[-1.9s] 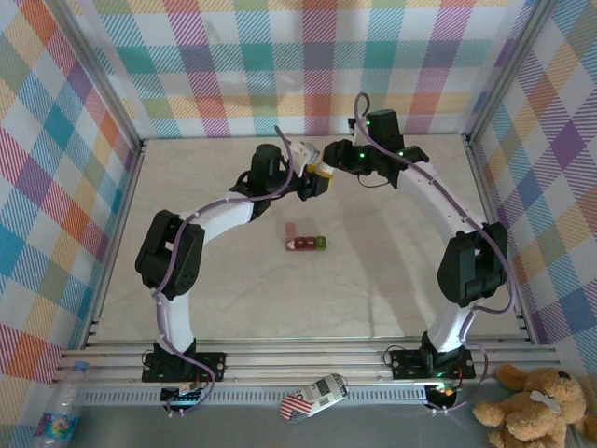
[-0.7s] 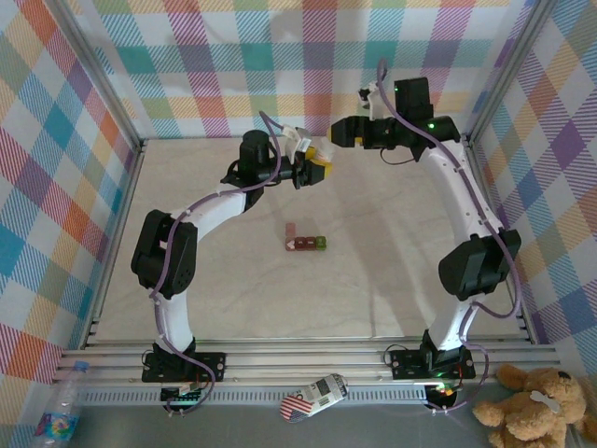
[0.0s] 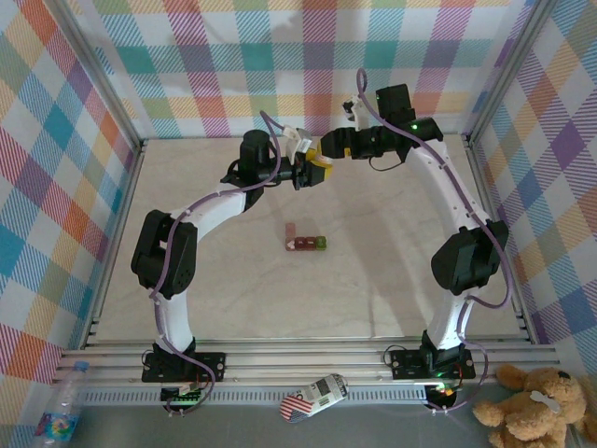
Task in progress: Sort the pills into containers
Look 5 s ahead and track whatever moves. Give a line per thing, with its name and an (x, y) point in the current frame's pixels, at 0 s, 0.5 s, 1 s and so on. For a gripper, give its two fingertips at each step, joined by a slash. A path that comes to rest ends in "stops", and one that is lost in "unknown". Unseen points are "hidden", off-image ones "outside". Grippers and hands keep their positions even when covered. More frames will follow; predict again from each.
white-capped pill bottle with orange label: (322, 157) (322, 157) (325, 156) (327, 155) (329, 155) (329, 158) (328, 160) (328, 163) (328, 170) (329, 174) (330, 165)
robot's left gripper: (326, 159)/(331, 168) (326, 160)/(331, 168) (330, 167)/(337, 175) (325, 162)/(335, 170) (322, 152)/(332, 159) (331, 158)/(335, 166) (332, 164)/(335, 172) (331, 165)/(335, 173) (331, 168)/(335, 175) (328, 175)/(337, 183) (327, 165)/(338, 172)
robot's right gripper: (319, 150)/(334, 150) (323, 148)/(333, 148) (328, 154)/(336, 157) (327, 149)/(336, 155) (347, 142)/(365, 155) (339, 129)/(354, 130) (332, 143)/(345, 143) (332, 150)/(343, 150) (331, 153)/(337, 154) (331, 159)/(339, 164) (332, 147)/(344, 158)

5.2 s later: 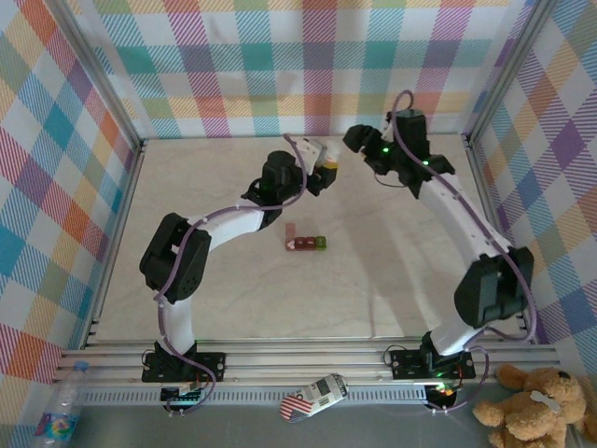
white-capped pill bottle with orange label: (330, 159) (328, 159) (326, 159) (326, 161) (329, 164) (327, 157) (315, 144) (319, 148) (323, 152) (322, 156) (322, 159)
robot's left gripper: (324, 158)/(334, 165) (326, 154)/(331, 163) (329, 160)/(333, 169) (329, 161)/(333, 170) (328, 163)/(337, 171) (323, 154)/(334, 161) (317, 146)/(325, 153) (325, 152)/(331, 160) (326, 154)/(331, 161) (327, 157)/(333, 164) (321, 161)/(331, 167)
robot's right gripper: (347, 138)/(363, 152) (338, 133)/(354, 137) (326, 146)/(340, 148) (327, 148)/(334, 149) (328, 148)/(336, 152) (327, 137)/(341, 148) (337, 128)/(355, 133) (326, 141)/(342, 142) (324, 140)/(337, 141) (326, 144)/(333, 145) (319, 156)/(328, 160)

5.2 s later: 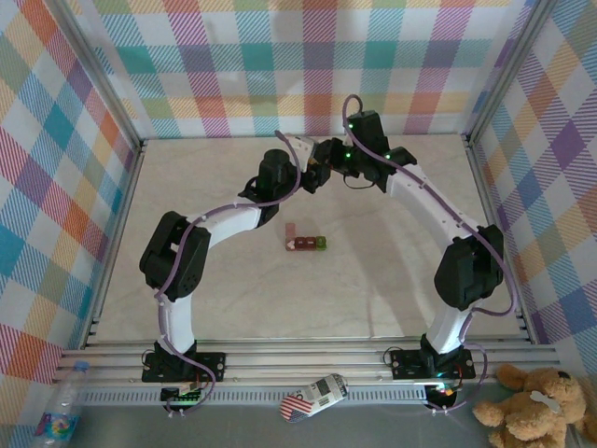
white-capped pill bottle with orange label: (322, 161) (326, 159) (330, 158) (332, 159) (333, 166) (333, 163) (332, 159) (328, 154) (329, 157) stops
robot's left gripper: (320, 159)/(331, 165) (330, 158)/(337, 166) (338, 158)/(342, 166) (338, 159)/(343, 168) (338, 165)/(343, 173) (334, 162)/(344, 169) (334, 160)/(344, 168) (330, 155)/(337, 163) (336, 159)/(341, 167) stops
robot's right gripper: (317, 155)/(327, 159) (342, 137)/(359, 146) (327, 138)/(342, 141) (330, 144)/(340, 146) (332, 148)/(341, 152) (331, 143)/(340, 149) (331, 140)/(346, 150) (334, 137)/(354, 141) (326, 143)/(341, 146) (325, 144)/(337, 146) (327, 145)/(336, 147)

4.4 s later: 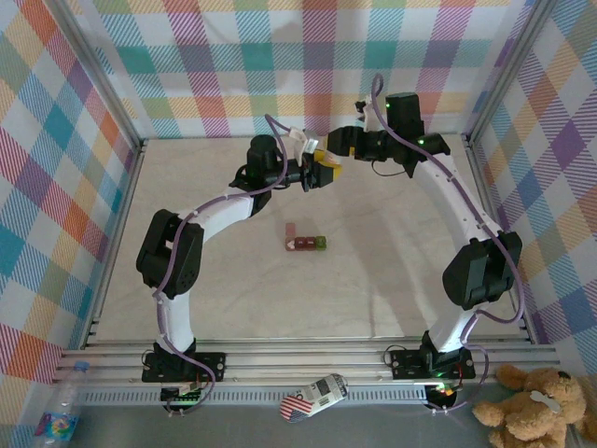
white-capped pill bottle with orange label: (330, 159) (330, 160) (331, 162) (346, 181) (363, 200) (372, 213) (368, 223) stops
robot's left gripper: (336, 161)/(341, 169) (337, 162)/(341, 169) (335, 164)/(340, 171) (321, 174)/(337, 190) (295, 169)/(318, 187) (258, 164)/(290, 174) (257, 166)/(289, 173) (259, 176)/(289, 181) (274, 191)/(275, 191) (278, 202)/(278, 202) (279, 205)/(279, 205)
robot's right gripper: (324, 144)/(337, 147) (327, 145)/(336, 147) (328, 147)/(336, 149) (340, 161)/(350, 163) (358, 187)/(370, 187) (366, 199)/(377, 199) (359, 211)/(377, 212) (348, 181)/(370, 182) (307, 222)/(326, 218) (313, 236)/(332, 233) (312, 241)/(332, 238)

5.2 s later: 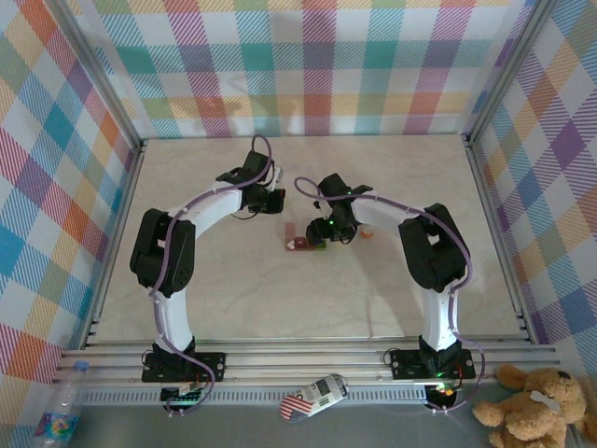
robot's left gripper: (279, 206)/(279, 206) (285, 212)/(285, 212) (288, 219)/(288, 219) (290, 225)/(291, 225) (294, 232)/(294, 232) (296, 243)/(296, 243) (293, 248)/(293, 248) (293, 248)/(293, 248) (282, 231)/(301, 234) (244, 161)/(279, 163) (189, 183)/(226, 182)
robot's right gripper: (312, 242)/(331, 239) (312, 242)/(331, 239) (313, 242)/(331, 239) (313, 242)/(331, 240) (313, 242)/(331, 240) (313, 242)/(331, 240) (313, 242)/(331, 240) (313, 242)/(331, 240) (310, 224)/(331, 221) (336, 169)/(367, 172) (404, 183)/(439, 192)

